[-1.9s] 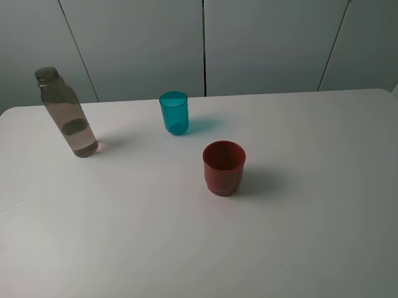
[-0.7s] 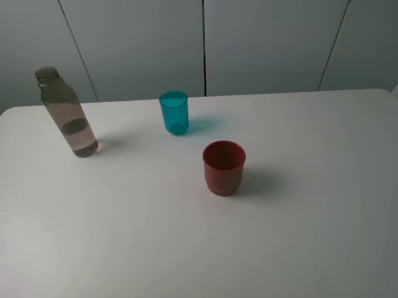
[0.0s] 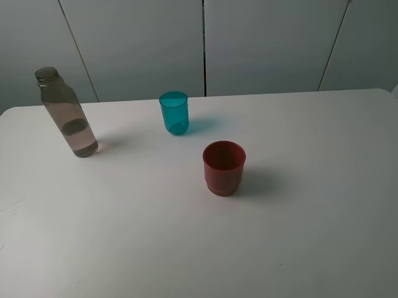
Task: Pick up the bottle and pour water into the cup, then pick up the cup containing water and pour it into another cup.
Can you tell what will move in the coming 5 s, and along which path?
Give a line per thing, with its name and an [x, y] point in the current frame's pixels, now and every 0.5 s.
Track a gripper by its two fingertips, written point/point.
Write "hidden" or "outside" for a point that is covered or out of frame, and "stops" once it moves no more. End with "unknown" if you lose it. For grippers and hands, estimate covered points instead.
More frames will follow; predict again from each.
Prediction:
black robot gripper: outside outside [27, 98]/[1, 95] [40, 110]/[9, 107] [53, 122]/[17, 118] [66, 133]/[25, 129] [74, 125]/[34, 121] [80, 118]/[40, 114] [87, 118]/[48, 113] [93, 118]/[54, 112] [92, 118]/[56, 112]

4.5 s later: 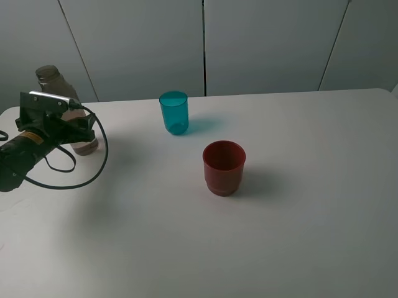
smoky transparent bottle: [68, 112] [69, 111] [69, 111] [66, 102] [58, 84] [70, 79] [95, 75] [105, 79] [115, 84] [116, 93] [118, 98]
black robot gripper: [93, 118]/[54, 112] [92, 118]/[56, 112] [91, 118]/[58, 113] [87, 111]/[55, 106] [81, 95]/[47, 89] [92, 91]/[58, 83] [114, 90]/[81, 78] [121, 94]/[91, 78] [129, 99]/[102, 79] [128, 109]/[105, 85] [128, 115]/[108, 88]

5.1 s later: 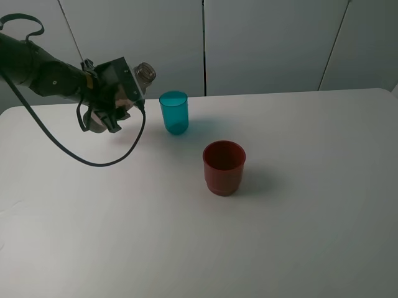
smoky transparent bottle: [118, 99] [114, 99] [112, 100] [116, 100] [115, 99] [114, 99] [118, 98] [120, 93] [117, 90] [115, 87] [114, 84]
black robot gripper: [128, 115]/[109, 89] [123, 115]/[105, 89] [120, 115]/[105, 88] [122, 115]/[112, 86] [120, 114]/[112, 85] [120, 115]/[113, 85] [125, 114]/[119, 84] [127, 110]/[122, 79] [123, 108]/[120, 77] [121, 105]/[119, 74] [119, 104]/[120, 71]

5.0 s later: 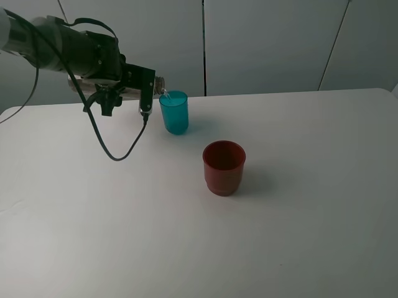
smoky transparent bottle: [114, 84] [116, 82] [116, 80] [116, 78] [118, 76] [120, 74] [124, 71] [128, 68] stops
black robot gripper: [119, 104]/[120, 71] [121, 103]/[122, 70] [120, 101]/[123, 68] [120, 99]/[124, 66] [120, 97]/[126, 64] [122, 96]/[130, 62] [125, 95]/[135, 58] [127, 93]/[141, 55] [127, 91]/[142, 53] [128, 92]/[140, 52] [131, 92]/[137, 51]

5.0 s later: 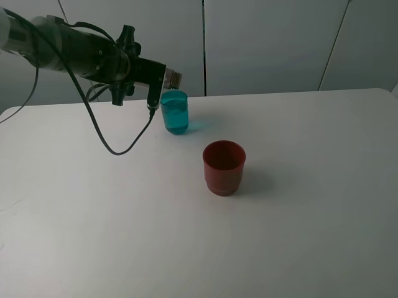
smoky transparent bottle: [130, 68] [132, 67] [134, 60] [133, 39] [113, 39] [92, 39] [72, 40] [55, 66] [49, 92] [49, 104] [47, 107]
black robot gripper: [131, 92]/[137, 51] [134, 90]/[133, 49] [140, 81]/[131, 42] [145, 55]/[125, 24] [128, 53]/[102, 30] [111, 50]/[80, 36] [95, 48]/[57, 42] [77, 73]/[41, 71] [69, 96]/[34, 96] [69, 106]/[33, 107] [70, 107]/[31, 108]

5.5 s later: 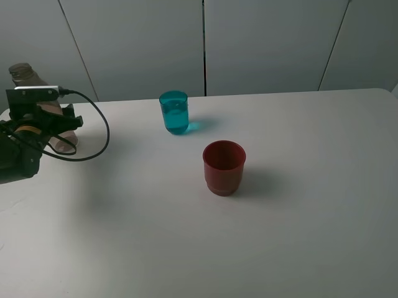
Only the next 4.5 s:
black robot gripper: [71, 109]/[29, 110] [74, 111]/[30, 112] [68, 112]/[24, 114] [54, 115]/[9, 116] [49, 118]/[4, 118] [72, 122]/[24, 119] [109, 123]/[64, 114] [140, 121]/[102, 109] [159, 123]/[126, 110] [173, 125]/[142, 111]

